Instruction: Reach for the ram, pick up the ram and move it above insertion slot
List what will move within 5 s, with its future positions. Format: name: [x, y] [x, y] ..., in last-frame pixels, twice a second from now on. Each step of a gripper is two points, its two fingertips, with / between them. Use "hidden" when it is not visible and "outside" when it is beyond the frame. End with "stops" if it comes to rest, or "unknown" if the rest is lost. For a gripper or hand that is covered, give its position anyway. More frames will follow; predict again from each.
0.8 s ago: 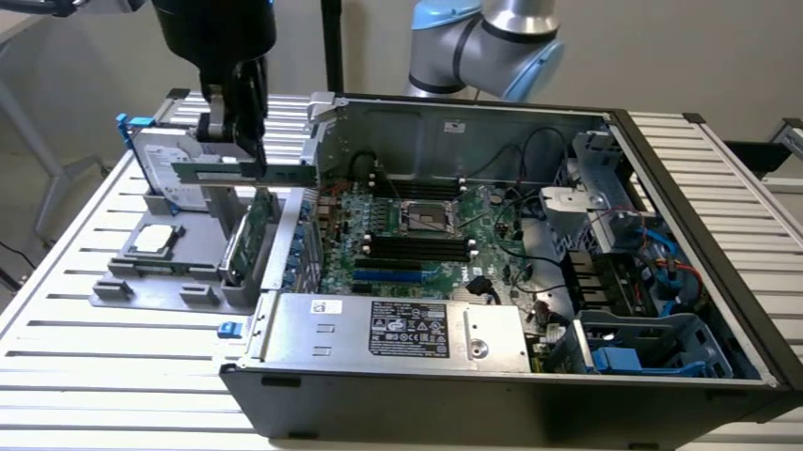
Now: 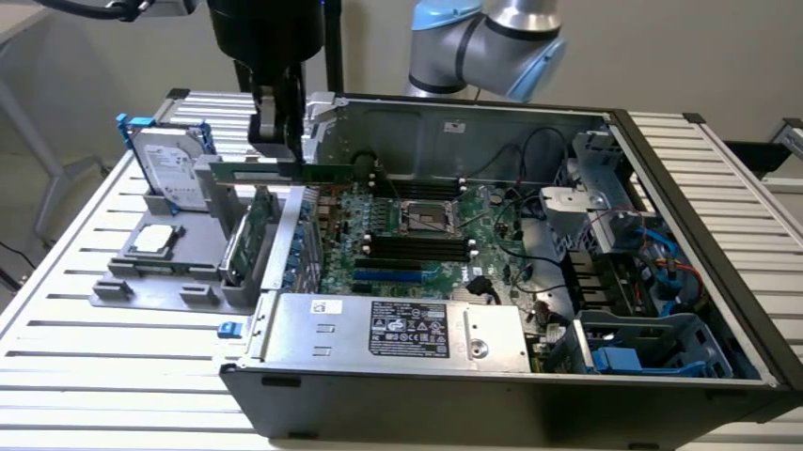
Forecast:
green RAM stick: [281, 173] [303, 173] [325, 174] [345, 174] [368, 176] [391, 176] [403, 172] [409, 167] [411, 166] stops
gripper: [296, 173]/[295, 175] [318, 173]/[318, 175] [339, 174]/[339, 176] [359, 175]/[359, 177] [382, 176]/[382, 178] [404, 177]/[405, 180] [417, 172]/[417, 174] [422, 168]/[423, 170] [425, 168]/[425, 170] stops

